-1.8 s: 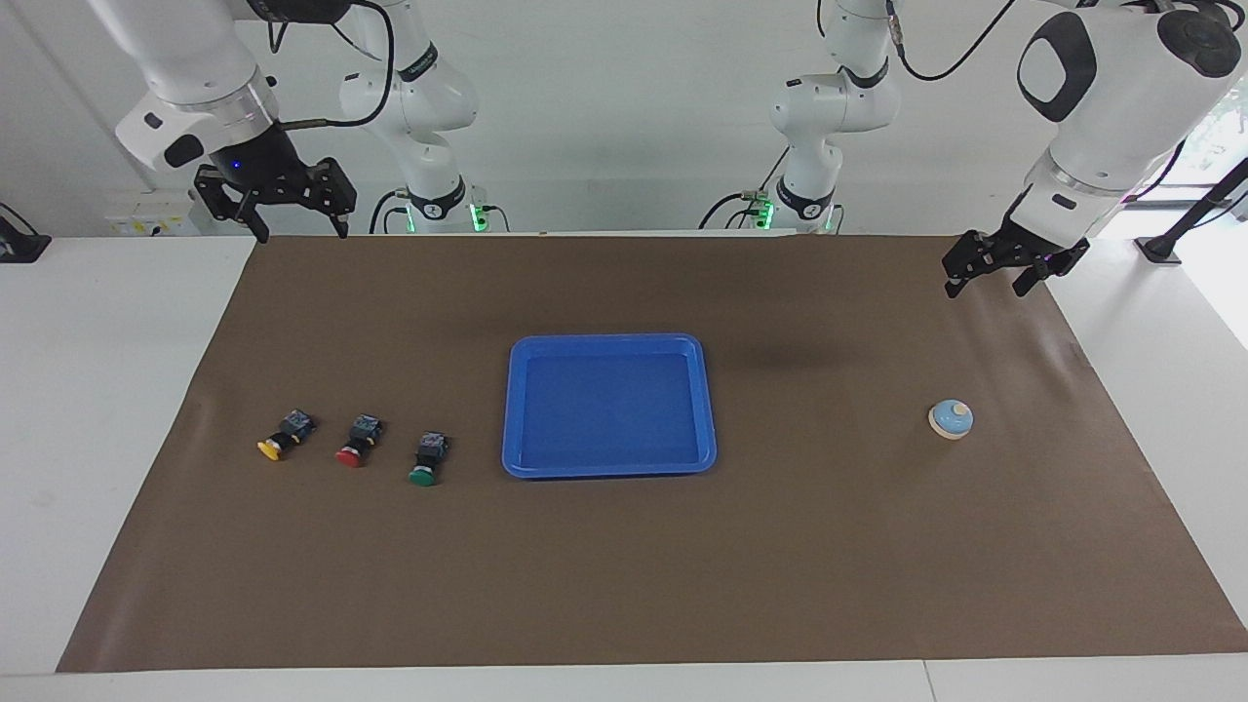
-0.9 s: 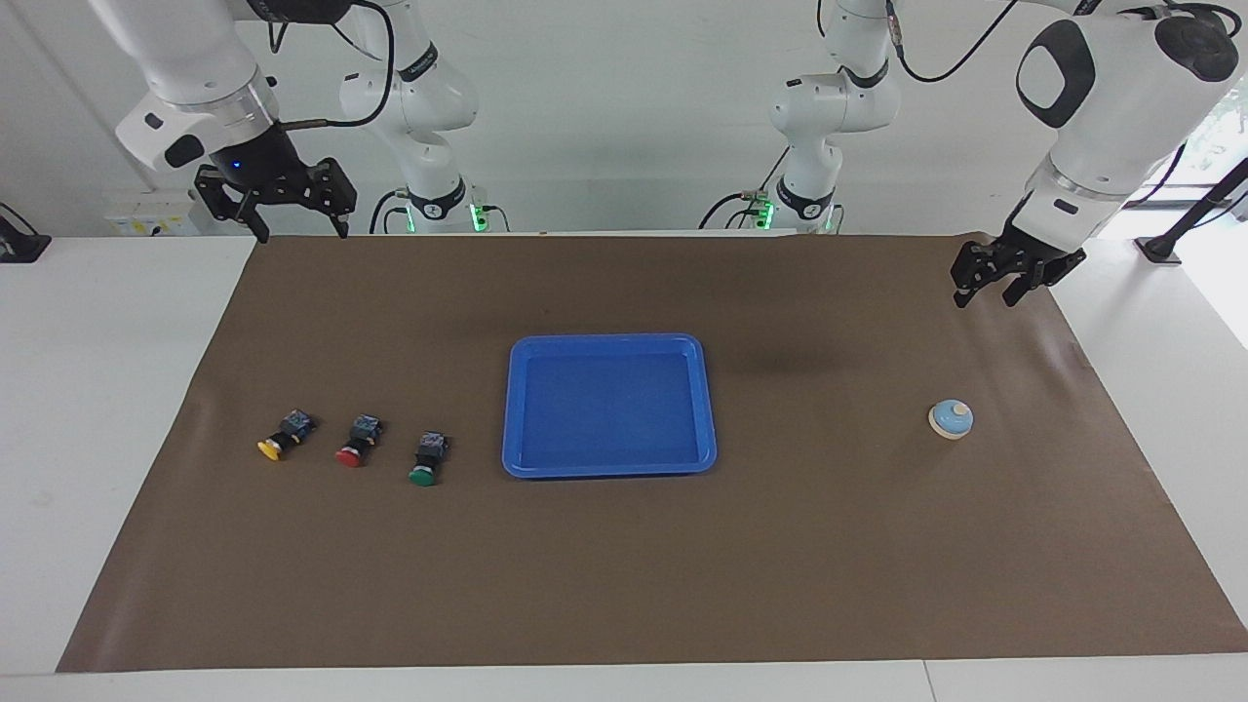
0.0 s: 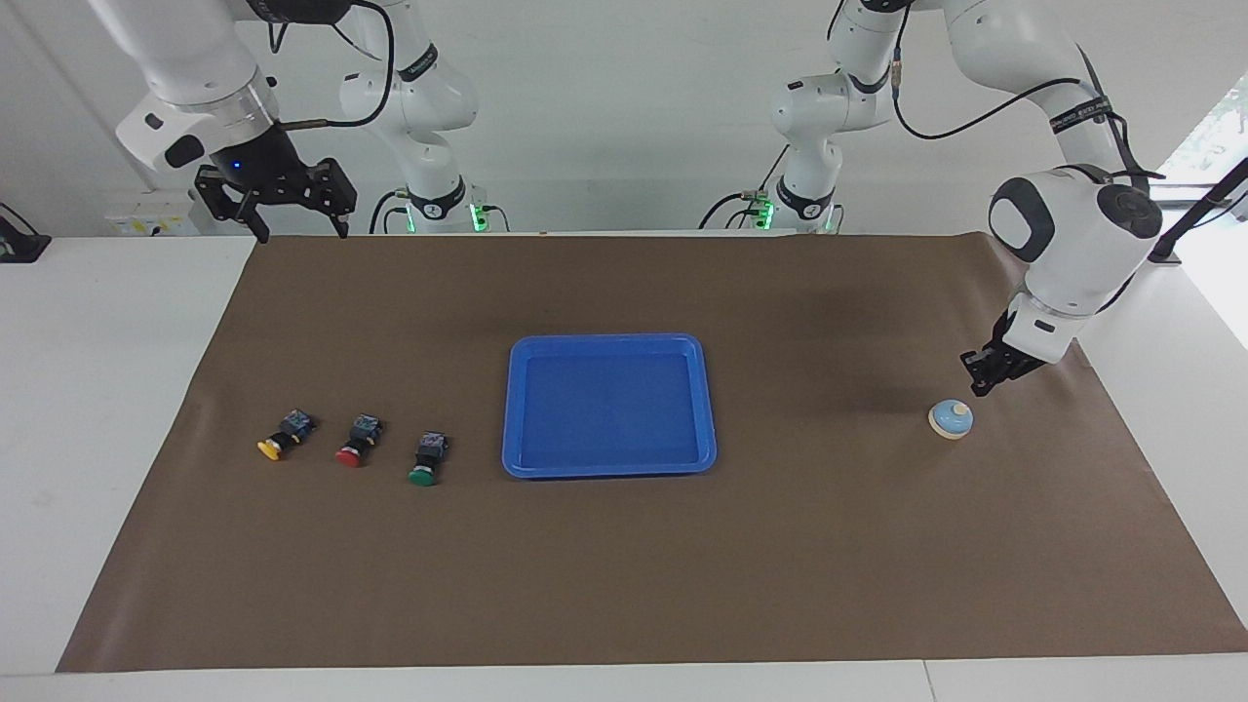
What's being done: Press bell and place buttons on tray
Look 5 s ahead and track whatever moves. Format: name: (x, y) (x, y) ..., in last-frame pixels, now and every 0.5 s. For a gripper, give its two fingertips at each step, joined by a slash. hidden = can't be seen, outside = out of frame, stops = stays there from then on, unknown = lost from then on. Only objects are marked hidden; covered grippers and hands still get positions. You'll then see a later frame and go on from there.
green push button: (427, 458) (427, 458) (427, 458) (427, 458) (427, 458) (427, 458) (427, 458) (427, 458) (427, 458) (427, 458) (456, 443)
robot's left gripper: (987, 384)/(987, 384) (971, 398)/(972, 398) (969, 406)/(970, 406) (958, 365)/(1000, 360) (939, 287)/(996, 282) stops
robot's right gripper: (266, 235)/(340, 231) (266, 235)/(340, 231) (266, 235)/(340, 231) (266, 235)/(340, 231) (259, 235)/(333, 232) (274, 263)/(347, 259) (365, 375)/(428, 371) (395, 446)/(451, 441) (404, 454)/(449, 450) (414, 458)/(441, 455) (479, 427)/(507, 425)

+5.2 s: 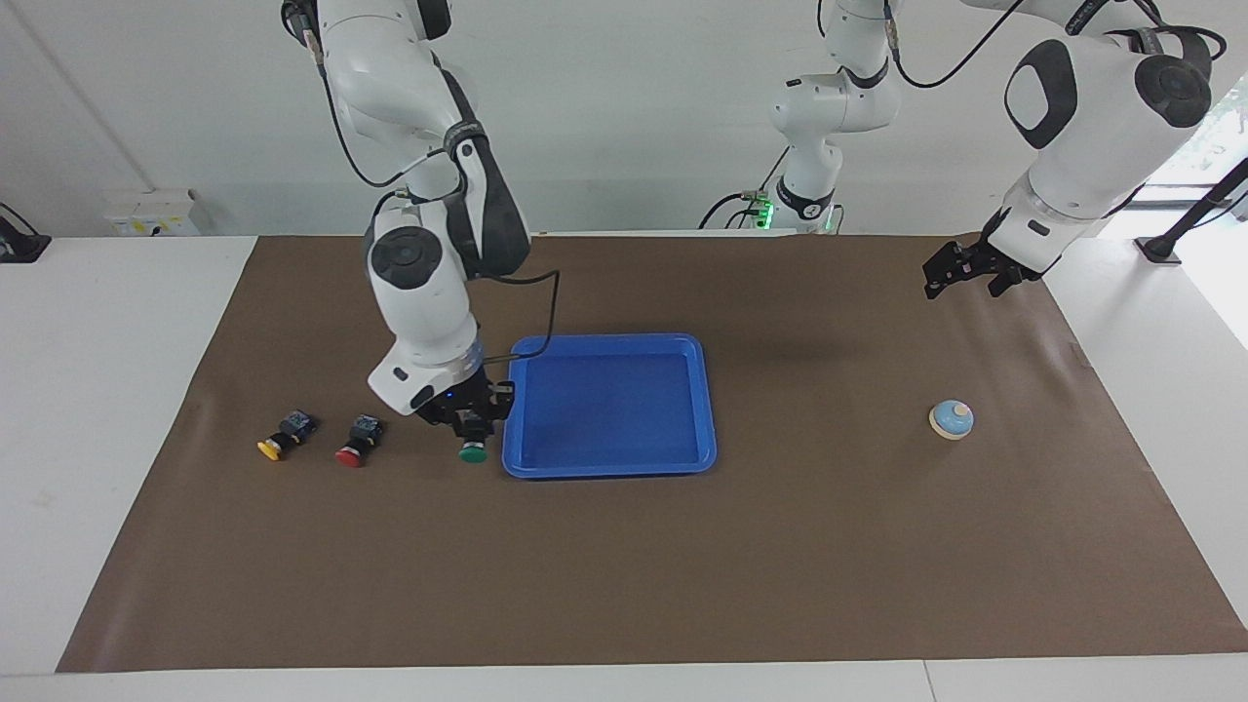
green push button: (472, 435) (553, 431) stops
red push button: (359, 441) (359, 441) (359, 441) (359, 441) (359, 441) (359, 441) (357, 440) (343, 433) (355, 431) (439, 415) (588, 394)
robot's right gripper: (520, 421)/(548, 420) (547, 433)/(573, 433) (540, 429)/(575, 431) (453, 395)/(512, 402) (329, 409)/(386, 419) (337, 417)/(387, 428) (325, 425)/(372, 437) (334, 440)/(354, 445) (345, 434)/(367, 440) (498, 400)/(522, 406) (589, 395)/(612, 400)

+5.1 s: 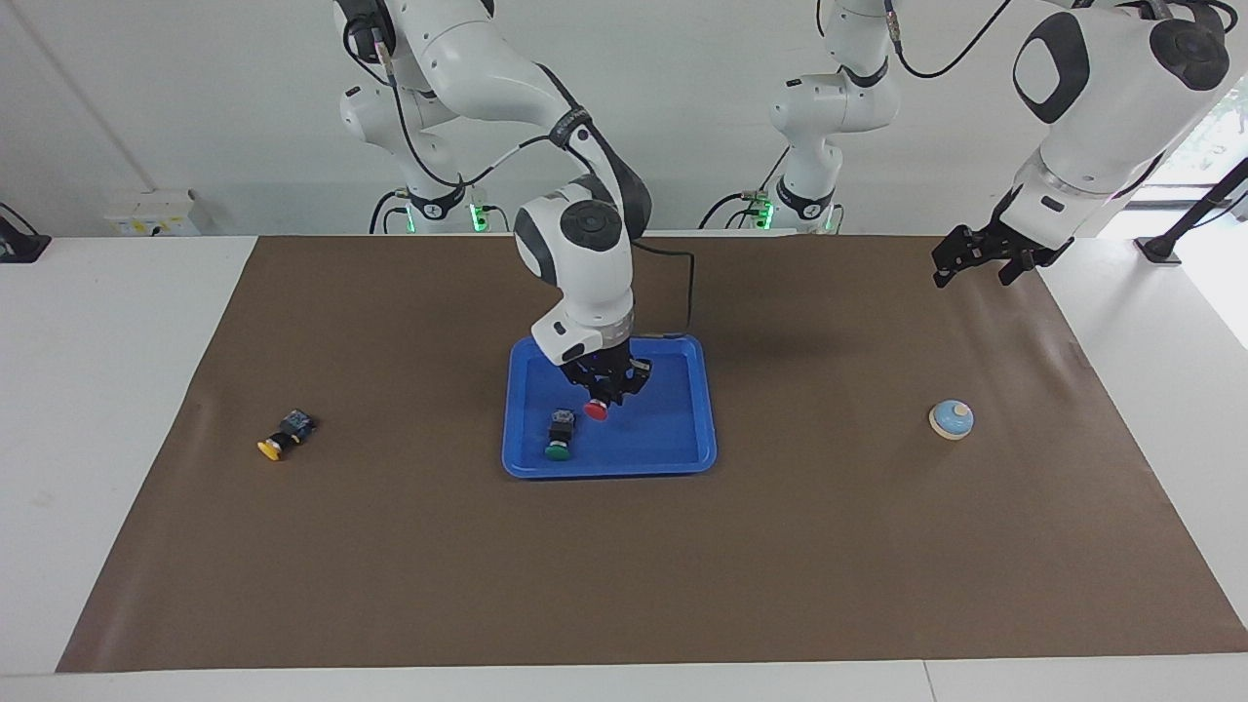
yellow push button: (287, 435) (287, 435) (287, 435) (287, 435) (287, 435) (287, 435) (287, 435) (287, 435) (287, 435) (320, 428) (458, 388)
robot's right gripper: (594, 398)/(617, 402) (602, 417)/(624, 420) (595, 407)/(636, 412) (501, 389)/(559, 399) (322, 406)/(381, 418) (254, 403)/(305, 423) (258, 403)/(300, 429) (269, 420)/(308, 446) (286, 432)/(304, 443) (307, 428)/(327, 438) (459, 376)/(485, 383)

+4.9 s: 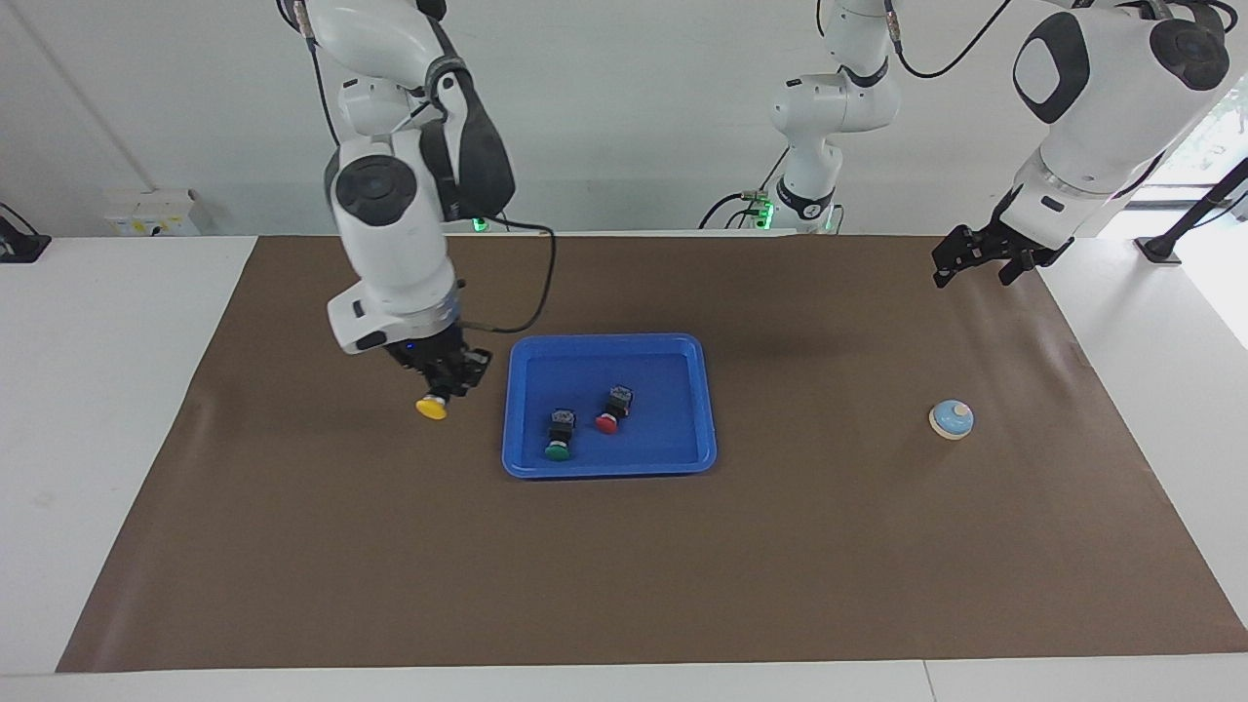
yellow push button: (443, 392) (544, 369) (643, 381) (665, 411) stops
robot's right gripper: (425, 386)/(450, 394) (595, 356)/(620, 361) (660, 400)/(683, 404) (657, 413)/(679, 416) (641, 405)/(688, 416) (545, 406)/(599, 420) (385, 398)/(448, 398) (328, 345)/(395, 337) (274, 259)/(345, 254) (293, 255)/(366, 249) (288, 257)/(361, 251)

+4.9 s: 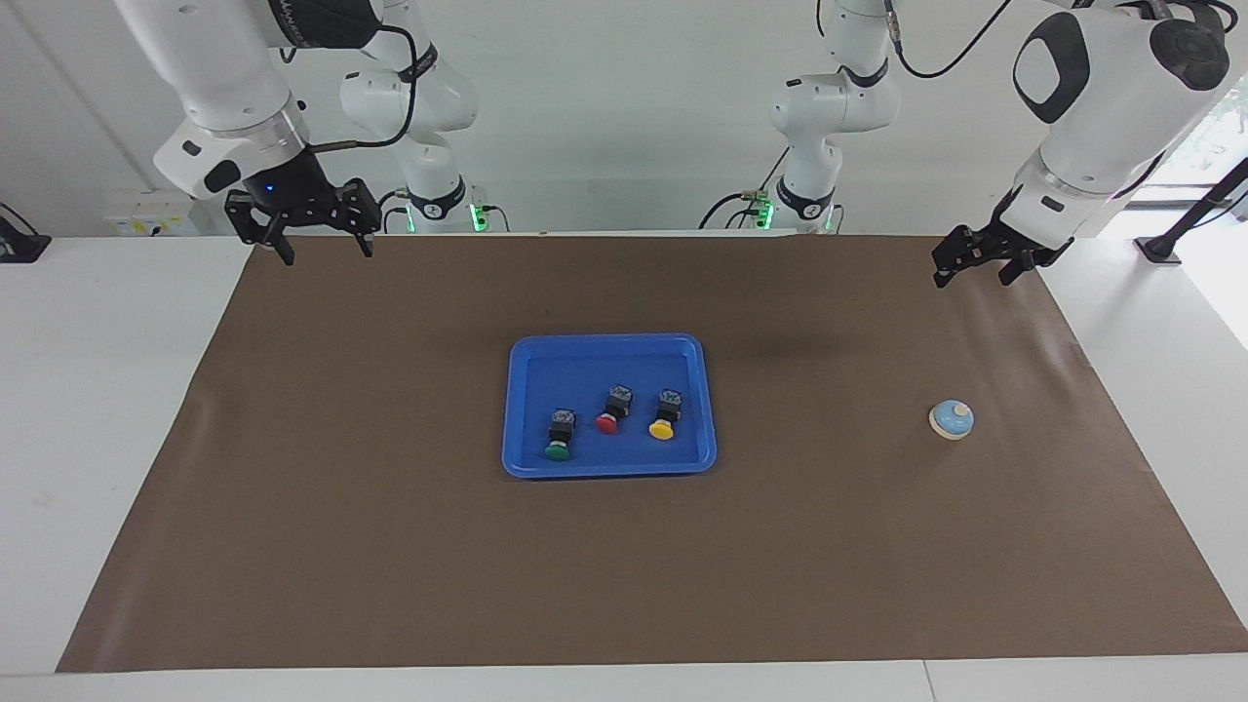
robot's left gripper: (948, 278)/(1007, 274) (948, 278)/(1007, 274) (948, 278)/(1007, 274) (948, 278)/(1007, 274) (948, 278)/(1007, 274) (948, 278)/(1007, 274) (948, 278)/(1007, 274) (955, 292)/(990, 288) (971, 340)/(972, 340) (971, 381)/(971, 381) (966, 402)/(967, 402)

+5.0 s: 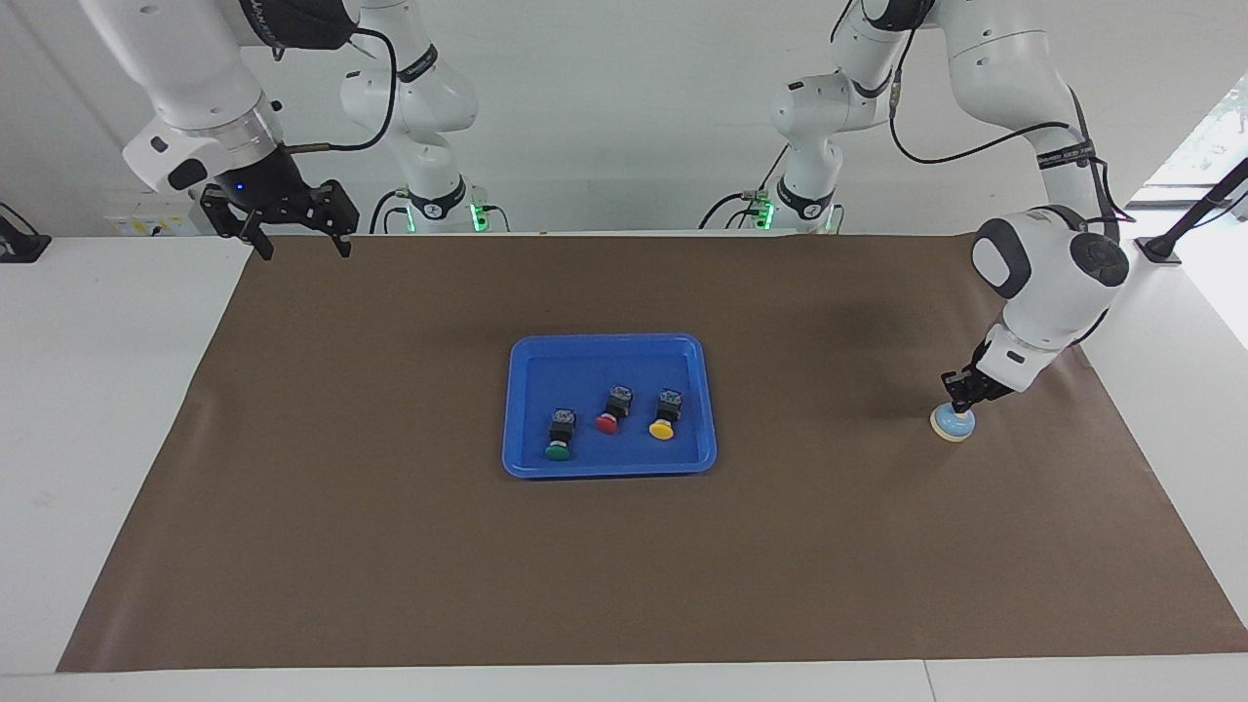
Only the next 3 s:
robot's left gripper: (966, 402)/(967, 402) (973, 365)/(982, 365) (955, 281)/(1009, 281) (938, 282)/(997, 283) (941, 283)/(1001, 283) (935, 282)/(995, 283) (936, 274)/(998, 273)

